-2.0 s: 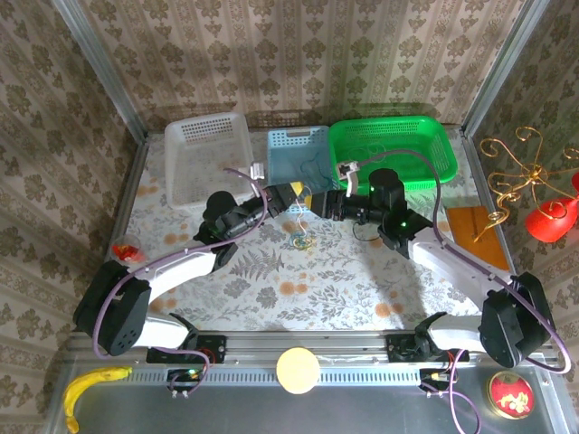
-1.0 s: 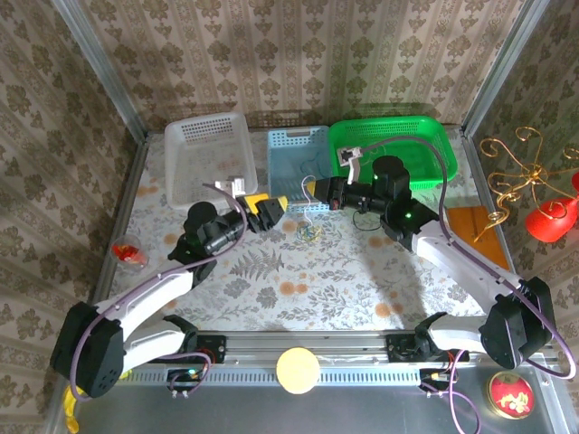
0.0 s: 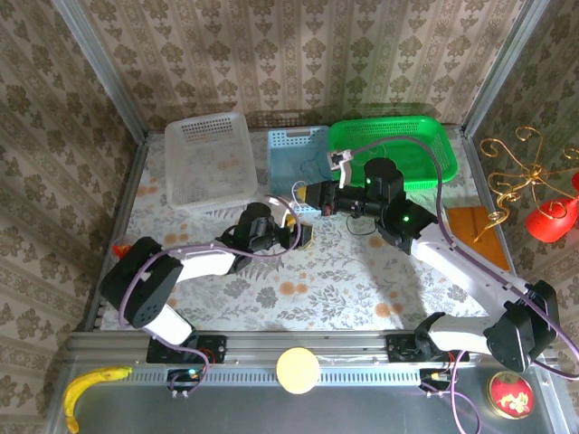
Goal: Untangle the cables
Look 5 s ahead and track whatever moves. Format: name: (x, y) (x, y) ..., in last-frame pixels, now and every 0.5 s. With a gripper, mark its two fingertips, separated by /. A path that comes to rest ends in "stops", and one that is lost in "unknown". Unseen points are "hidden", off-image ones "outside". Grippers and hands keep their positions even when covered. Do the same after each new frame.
white cable: (297, 207) (301, 183) (348, 77) (327, 125) (351, 111) (351, 121) (364, 128) (366, 156) hidden hidden hidden
yellow cable: (307, 241) (299, 242) (293, 250) (289, 261) stops
yellow cable: (307, 241) (299, 242) (293, 250) (289, 261) stops
blue cable: (302, 239) hidden hidden (280, 262) (277, 265) stops
robot's left gripper: (296, 218)/(312, 227) (298, 229)/(304, 232) (292, 239)/(298, 241) (287, 232)/(304, 238) (283, 207)/(306, 215) (277, 192)/(301, 197) (277, 195)/(301, 199) (273, 200)/(297, 202) (254, 235)/(280, 231) (245, 255)/(266, 248) (253, 263)/(269, 258)
robot's right gripper: (299, 191)/(300, 191) (312, 145)/(312, 145) (358, 73)/(358, 73) (374, 57)/(374, 57) (365, 57)/(365, 57) (368, 72)/(369, 73) (365, 82)/(375, 88) (360, 103)/(382, 117) (317, 155)/(343, 167) (302, 151)/(327, 173) (304, 146)/(325, 170)

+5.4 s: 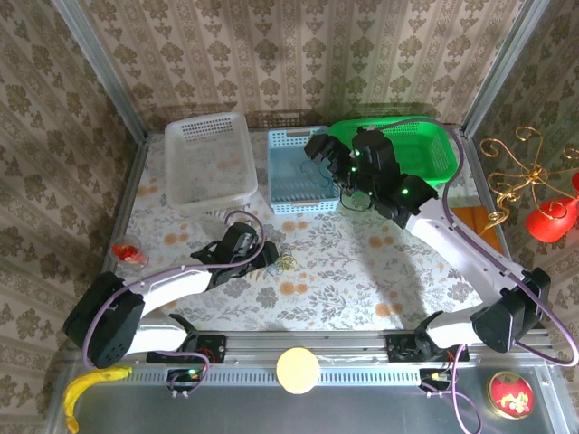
yellow cable: (285, 262) (285, 262) (286, 262) (287, 262) (289, 263) (288, 263) (287, 263) (287, 263) (289, 245) stops
yellow cable: (285, 262) (285, 262) (286, 262) (287, 262) (289, 263) (288, 263) (287, 263) (287, 263) (288, 247) stops
blue cable: (276, 267) (276, 267) (277, 267) (280, 266) (282, 264) (280, 263) (280, 263) (280, 263) (284, 252) (284, 249) (285, 248)
thin black cable: (283, 262) (283, 262) (285, 262) (286, 262) (289, 261) (287, 261) (287, 261) (287, 261) (288, 247) stops
robot's left gripper: (258, 256)/(274, 251) (265, 254)/(279, 249) (267, 258)/(279, 253) (271, 258)/(277, 255) (276, 250)/(277, 249) (270, 241)/(276, 239) (251, 242)/(276, 236) (248, 241)/(273, 235) (254, 244)/(279, 240) (263, 243)/(284, 243) (266, 235)/(281, 232)
robot's right gripper: (310, 147)/(331, 169) (312, 202)/(331, 210) (315, 211)/(328, 217) (317, 217)/(327, 221) (309, 225)/(316, 227) (298, 245)/(307, 246) (293, 269)/(302, 269) (293, 265)/(293, 265) (293, 245)/(293, 245) (294, 237)/(295, 237) (296, 240)/(296, 240)

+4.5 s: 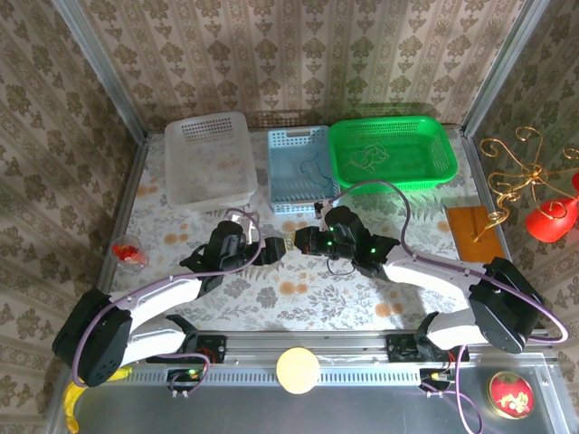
robot's left gripper: (263, 243)/(284, 243) (266, 235)/(281, 232) (274, 237)/(286, 235) (284, 237)/(291, 235) (287, 236)/(290, 235) (286, 237)/(291, 236) (288, 238)/(289, 238) (286, 239)/(290, 238) (290, 236)/(300, 241) (286, 242)/(298, 249) (291, 241)/(300, 247)

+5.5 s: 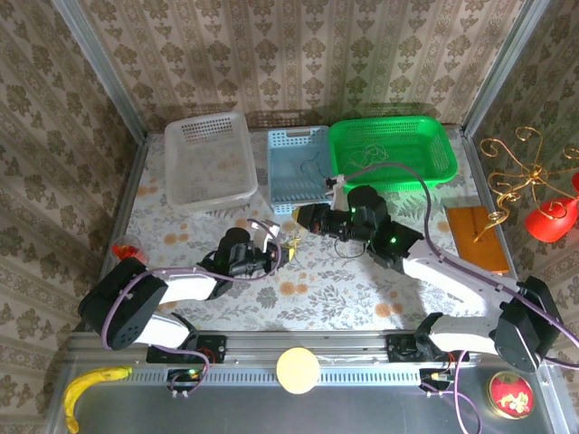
yellow cable: (291, 242) (290, 237) (301, 255) stops
yellow cable: (290, 245) (290, 241) (298, 257) stops
thin black cable: (295, 231) (299, 212) (304, 203) (306, 211) (304, 215) (297, 221) (287, 225) (257, 204) (227, 184) (219, 180) (225, 188)
robot's left gripper: (292, 249)/(292, 250) (295, 244)/(295, 244) (284, 257)/(294, 260) (273, 242)/(291, 252) (276, 220)/(292, 236) (289, 214)/(299, 226) (292, 210)/(298, 220) (290, 210)/(290, 210) (235, 172)/(236, 172) (210, 149)/(211, 149) (230, 170)/(232, 169)
robot's right gripper: (294, 214)/(294, 214) (305, 185)/(305, 185) (308, 183)/(309, 183) (310, 196)/(311, 196) (308, 200)/(308, 200) (298, 207)/(298, 207) (286, 215)/(286, 215) (284, 215)/(288, 215) (304, 205)/(313, 207) (313, 219)/(324, 221) (316, 224)/(328, 226)

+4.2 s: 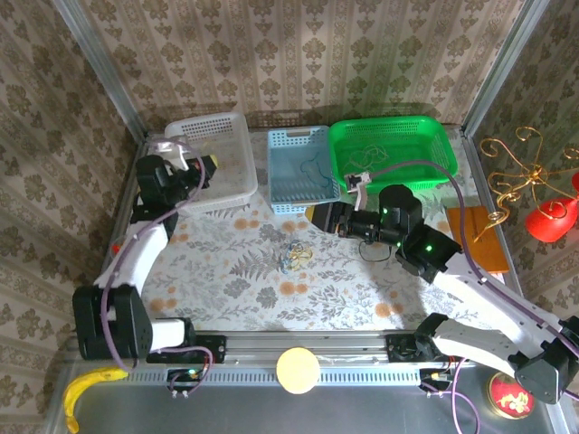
yellow cable: (300, 255) (300, 255) (300, 255) (300, 255) (299, 256) (297, 257) (296, 247) (295, 230) stops
yellow cable: (297, 257) (297, 257) (297, 257) (297, 257) (297, 257) (296, 258) (295, 249) (294, 232) (294, 233) (294, 238) (290, 245)
blue cable: (289, 259) (289, 259) (289, 259) (289, 259) (289, 259) (288, 259) (291, 251) (297, 238) (297, 241) (295, 248) (291, 258)
thin black cable: (215, 175) (221, 184) (227, 192) (222, 198) (219, 200) stops
robot's left gripper: (215, 157)/(215, 157) (213, 153)/(215, 152) (242, 184)/(243, 183) (242, 186)/(249, 184) (230, 164)/(254, 158) (233, 207)/(256, 201) (231, 209)/(253, 203) (239, 221)/(259, 216) (264, 229)/(284, 228) (272, 237)/(292, 236) (269, 244)/(285, 243)
robot's right gripper: (307, 212)/(316, 214) (314, 224)/(326, 226) (317, 224)/(329, 226) (316, 228)/(328, 230) (313, 250)/(325, 252) (295, 258)/(305, 259) (293, 254)/(294, 254) (298, 225)/(299, 225) (302, 230)/(303, 230) (298, 231)/(299, 231) (298, 217)/(299, 217)

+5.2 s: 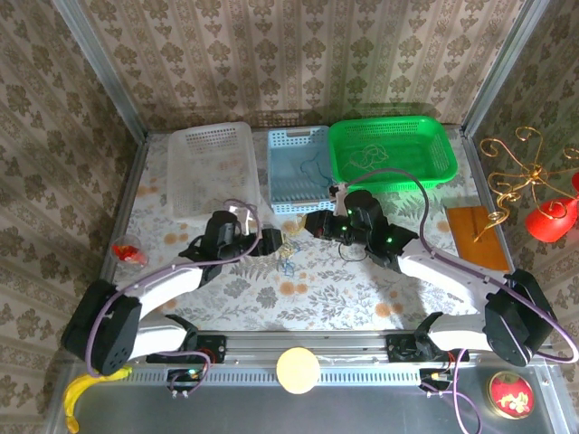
yellow cable: (293, 230) (294, 227) (296, 226) (298, 225) (310, 213) (323, 203) (318, 224) (309, 224) (304, 223) (301, 224) (299, 223)
yellow cable: (287, 248) (288, 248) (291, 249) stops
robot's left gripper: (261, 235)/(281, 235) (256, 224)/(276, 222) (268, 241)/(287, 246) (286, 239)/(302, 245) (295, 240)/(295, 240) (281, 236)/(296, 241) (269, 212)/(284, 215) (291, 220)/(298, 216) (291, 220)/(298, 216) (293, 220)/(299, 216) (294, 217)/(294, 217)
robot's right gripper: (304, 220)/(304, 220) (306, 220)/(306, 220) (307, 218)/(307, 218) (306, 214)/(306, 214) (326, 200)/(326, 200) (336, 200)/(336, 200) (328, 217)/(328, 217) (316, 223)/(316, 223) (312, 220)/(312, 220) (306, 219)/(306, 219) (304, 220)/(304, 220)

